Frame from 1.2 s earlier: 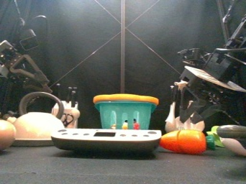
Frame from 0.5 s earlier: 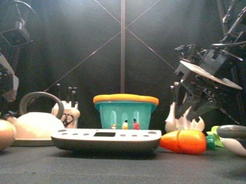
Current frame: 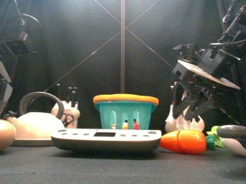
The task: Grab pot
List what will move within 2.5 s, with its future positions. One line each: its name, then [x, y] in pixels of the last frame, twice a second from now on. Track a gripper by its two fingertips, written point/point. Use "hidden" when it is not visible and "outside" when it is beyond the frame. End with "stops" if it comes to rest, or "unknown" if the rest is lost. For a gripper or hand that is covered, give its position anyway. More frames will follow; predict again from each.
brown egg: [5, 135] [6, 135] [8, 135] [12, 136] [17, 137] [24, 137]
robot's left gripper: [1, 102]/outside [1, 111]/outside [4, 102]/outside [0, 111]/outside outside outside

